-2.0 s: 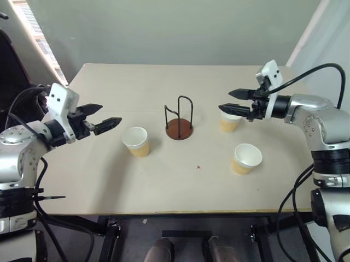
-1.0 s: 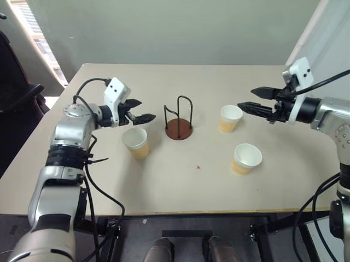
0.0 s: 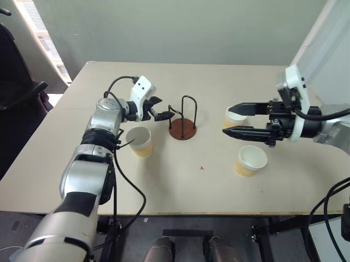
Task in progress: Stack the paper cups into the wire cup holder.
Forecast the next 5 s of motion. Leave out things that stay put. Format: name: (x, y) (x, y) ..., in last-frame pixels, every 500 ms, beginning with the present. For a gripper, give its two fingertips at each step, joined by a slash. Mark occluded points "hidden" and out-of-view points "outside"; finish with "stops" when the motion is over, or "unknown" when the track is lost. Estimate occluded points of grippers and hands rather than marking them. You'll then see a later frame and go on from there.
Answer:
wire cup holder with wooden base: (183, 121) (184, 121) (189, 123) (199, 151) (207, 160) (208, 160) (208, 160) (206, 160) (205, 160) stops
yellow and white paper cup: (235, 119) (236, 119) (237, 120) (238, 120) (238, 120) (238, 120) (238, 119) (234, 119) (232, 118) (232, 119) (221, 97)
left gripper: (162, 100)/(175, 114) (174, 108)/(181, 114) (182, 110)/(183, 112) (195, 133)/(196, 135) (206, 141)/(206, 144) (207, 129)/(206, 148) (176, 129)/(174, 149) (168, 110)/(169, 129) (164, 112)/(166, 132) (165, 112)/(168, 132) (165, 117)/(167, 136)
right gripper: (228, 110)/(222, 130) (229, 112)/(222, 132) (233, 114)/(226, 133) (269, 119)/(262, 141) (260, 123)/(255, 146) (249, 125)/(244, 147) (244, 121)/(239, 141) (240, 104)/(235, 124) (234, 112)/(232, 130) (229, 117)/(227, 124) (223, 98)/(219, 105)

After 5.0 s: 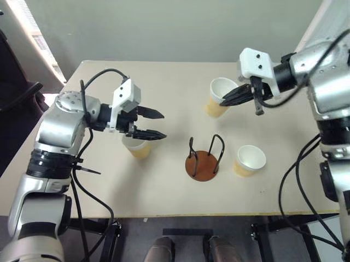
yellow and white paper cup: (221, 97) (211, 117) (204, 142) (201, 153) (201, 153) (201, 153) (201, 153) (203, 153) (203, 153) (207, 154) (207, 154)
yellow and white paper cup: (137, 144) (137, 142) (137, 142) (137, 142) (137, 142) (137, 142) (139, 138) (151, 124) (185, 102) (204, 112) (207, 125)
left gripper: (165, 117)/(167, 136) (168, 120)/(170, 139) (169, 120)/(171, 140) (164, 122)/(166, 141) (154, 131)/(155, 149) (144, 139)/(144, 157) (144, 142)/(144, 147) (151, 129)/(154, 135) (182, 105)/(187, 115) (200, 112)/(204, 123) (204, 123)/(207, 136)
right gripper: (223, 98)/(219, 105) (213, 119)/(211, 126) (203, 127)/(206, 141) (198, 119)/(203, 140) (199, 113)/(202, 135) (200, 108)/(202, 130) (203, 106)/(203, 128) (221, 106)/(221, 127) (234, 104)/(233, 130) (250, 100)/(246, 131) (257, 91)/(252, 124)

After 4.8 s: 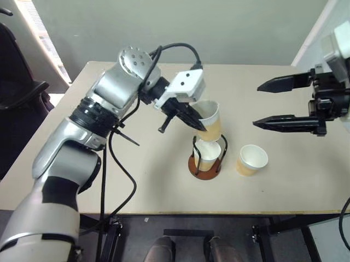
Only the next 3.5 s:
yellow and white paper cup: (207, 121) (208, 133) (211, 150) (211, 150) (211, 151) (210, 150) stops
yellow and white paper cup: (252, 160) (253, 160) (253, 160) (253, 160) (253, 160) (253, 156) (253, 132) (225, 128)
left gripper: (203, 118)/(207, 131) (205, 131)/(207, 142) (217, 140)/(209, 153) (202, 117)/(196, 138) (189, 107)/(183, 133) (177, 117)/(171, 143) (168, 131)/(161, 156) (169, 136)/(162, 162)
right gripper: (257, 90)/(253, 123) (257, 93)/(252, 125) (258, 97)/(253, 128) (254, 130)/(251, 160) (250, 152)/(249, 177) (253, 155)/(250, 170) (260, 135)/(252, 144) (232, 132)/(226, 142)

